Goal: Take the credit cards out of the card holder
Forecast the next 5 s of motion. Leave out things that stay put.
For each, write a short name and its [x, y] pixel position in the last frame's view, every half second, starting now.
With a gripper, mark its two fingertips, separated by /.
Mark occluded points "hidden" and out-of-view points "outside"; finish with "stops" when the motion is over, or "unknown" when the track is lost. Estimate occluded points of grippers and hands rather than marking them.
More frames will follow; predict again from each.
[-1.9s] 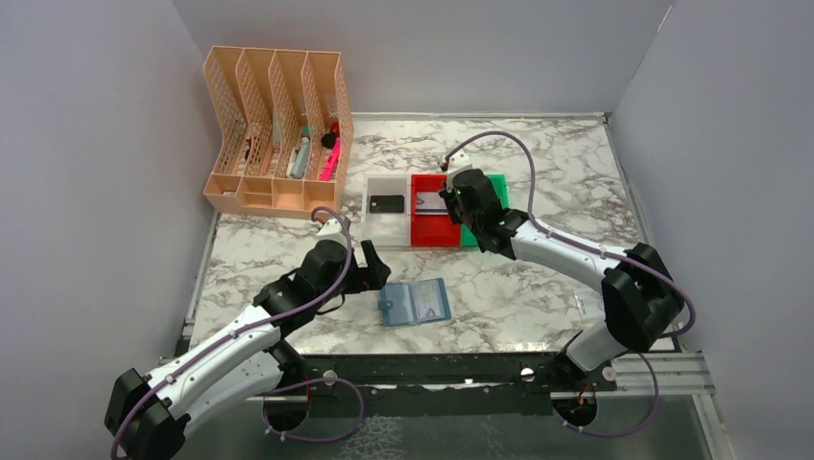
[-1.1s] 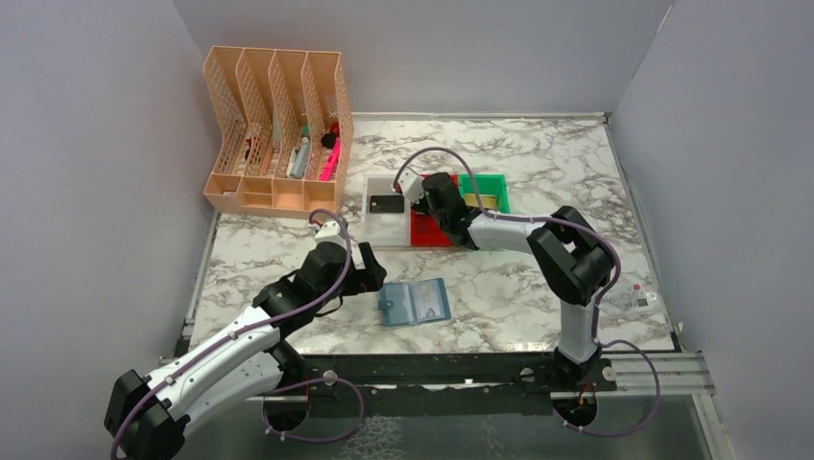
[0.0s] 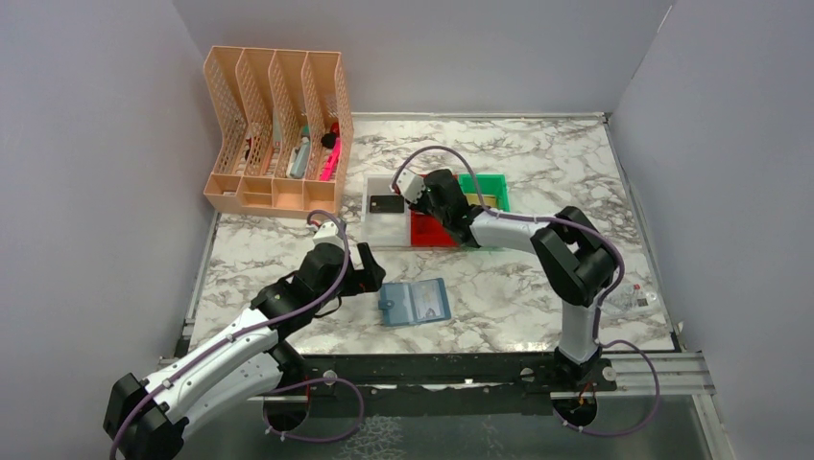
robot's left gripper: [351, 275]/[383, 272] [369, 275]/[399, 275] [402, 287]/[422, 289] [410, 294]/[428, 297] [409, 296]/[423, 296] [411, 302]/[419, 302] [414, 302]/[416, 301] [412, 301]/[412, 301] [407, 302]/[408, 302] stops
robot's right gripper: [426, 195]/[430, 188] [435, 206]/[454, 194] [445, 276]/[460, 275] [437, 287]/[449, 288] [433, 294]/[439, 294] [431, 298]/[436, 298] [432, 299]/[434, 300] [434, 299]/[435, 299] [434, 298]/[435, 298] [434, 297]/[435, 297] [426, 293]/[431, 293]

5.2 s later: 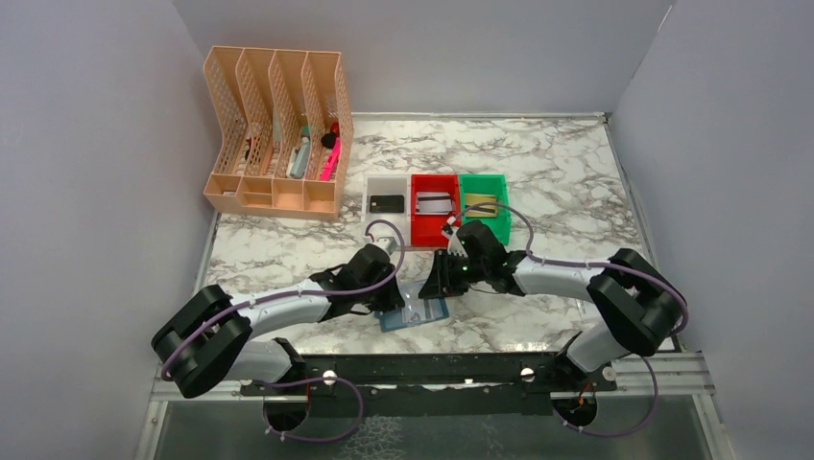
silver credit card: [413, 302] [411, 304] [410, 304] [408, 304] [400, 305] [399, 305] [399, 304] [401, 304] [398, 294] [391, 285] [407, 277]
robot's left gripper: [402, 303]/[403, 303] [401, 305]/[409, 304] [401, 307]/[409, 305] [403, 309]/[404, 308] [392, 310]/[394, 310] [392, 309]/[394, 309] [395, 309]/[402, 308] [397, 309]/[402, 308] [394, 295]/[394, 295] [387, 288]/[387, 288] [404, 279]/[404, 279]
robot's right gripper: [421, 294]/[427, 295] [422, 300]/[425, 300] [422, 300]/[425, 301] [422, 300]/[425, 301] [423, 299]/[426, 300] [412, 297]/[417, 297] [412, 306]/[416, 307] [412, 307]/[416, 308] [417, 302]/[422, 303] [430, 279]/[446, 281] [452, 258]/[469, 263]

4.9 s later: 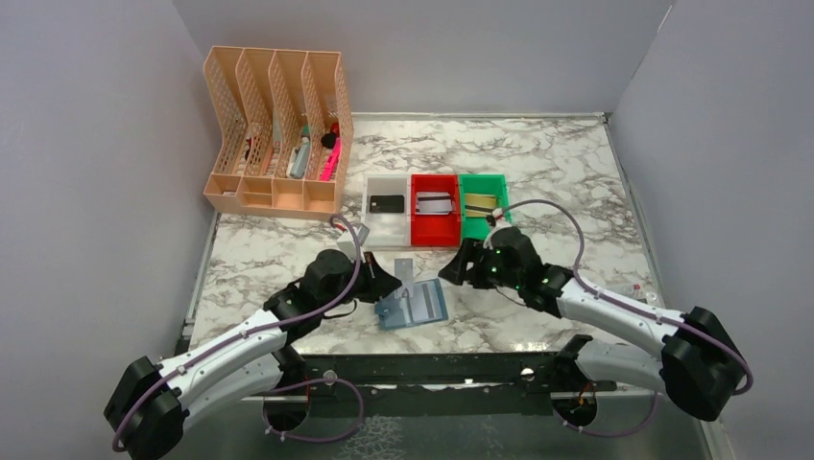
silver credit card: [404, 277] [418, 274] [427, 276] [429, 276] [430, 277] [432, 277] [434, 268] [439, 238] [438, 210] [434, 205] hidden
robot's left gripper: [400, 282]/[400, 282] [414, 279]/[414, 279] [422, 281]/[422, 281] [424, 279]/[424, 279] [425, 280]/[425, 280] [425, 279]/[425, 279] [423, 278]/[428, 280] [397, 277]/[417, 275] [376, 280]/[403, 277] [371, 282]/[399, 280] [370, 283]/[398, 282]
robot's right gripper: [442, 271]/[462, 273] [443, 268]/[452, 270] [439, 273]/[441, 273] [438, 275]/[438, 275] [437, 274]/[437, 274] [437, 276]/[437, 276] [437, 277]/[437, 277] [449, 239]/[449, 239] [435, 199]/[435, 199] [441, 190]/[441, 190] [439, 193]/[439, 193]

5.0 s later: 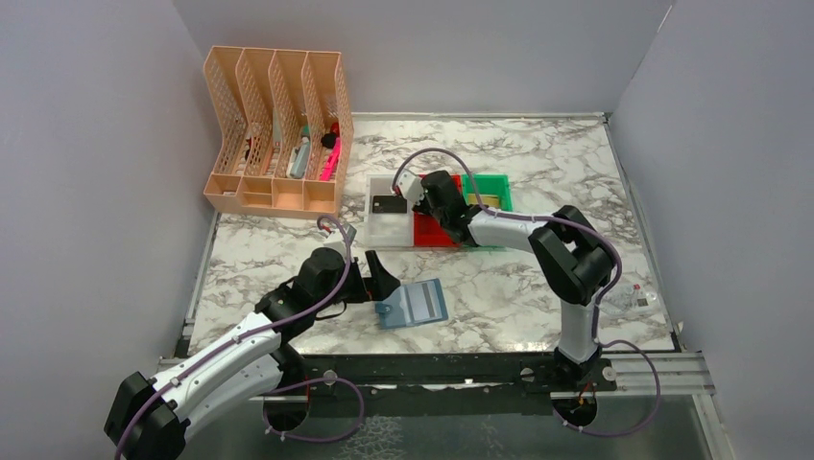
robot's left gripper: [369, 283]/[398, 281] [369, 282]/[398, 281] [369, 283]/[398, 281] [370, 283]/[398, 282] [371, 284]/[399, 282] [371, 284]/[399, 282] [371, 284]/[399, 282] [370, 284]/[399, 282] [379, 265]/[408, 263] [392, 270]/[419, 269] [398, 274]/[423, 273]
robot's right gripper: [438, 193]/[439, 193] [437, 198]/[438, 196] [437, 201]/[439, 197] [433, 199]/[438, 192] [429, 208]/[429, 208] [429, 223]/[429, 223] [430, 213]/[430, 213] [431, 212]/[433, 212] [432, 232]/[442, 231] [432, 279]/[441, 279] [436, 297]/[445, 296]

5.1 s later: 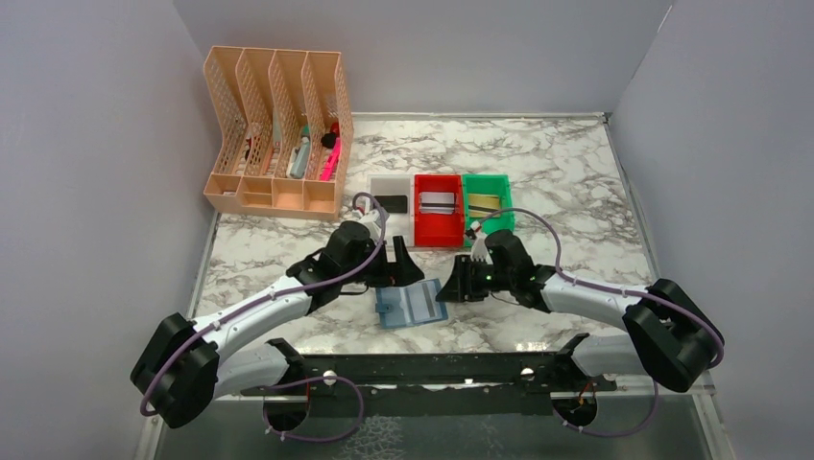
robot's left gripper: [399, 276]/[424, 275] [404, 287]/[427, 288] [409, 296]/[426, 297] [401, 302]/[412, 302] [397, 308]/[404, 308] [398, 308]/[403, 308] [397, 308]/[402, 309] [391, 307]/[401, 307] stops
robot's right gripper: [437, 298]/[445, 297] [437, 297]/[444, 296] [438, 301]/[444, 300] [432, 304]/[437, 303] [424, 298]/[429, 298] [421, 299]/[426, 299] [420, 296]/[423, 296] [417, 285]/[422, 284] [419, 287]/[424, 286] [415, 290]/[418, 289] [411, 289]/[414, 289]

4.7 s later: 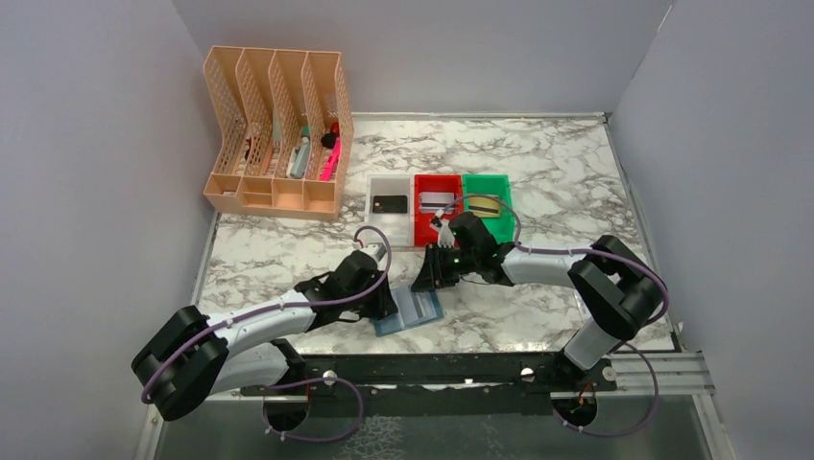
robot's left gripper: [390, 309]/[397, 310] [390, 309]/[397, 310] [385, 306]/[391, 306] [373, 303]/[379, 302] [359, 298]/[369, 296] [374, 308]/[381, 308] [381, 309]/[384, 309] [380, 309]/[383, 309] [380, 309]/[383, 309] [379, 309]/[383, 309] [372, 307]/[386, 307]
robot's right gripper: [412, 289]/[416, 289] [409, 291]/[412, 291] [404, 299]/[407, 298] [393, 305]/[396, 304] [390, 312]/[393, 311] [397, 311]/[401, 310] [400, 310]/[403, 310] [403, 309]/[407, 310] [405, 309]/[408, 310] [408, 308]/[408, 308] [411, 307]/[411, 307]

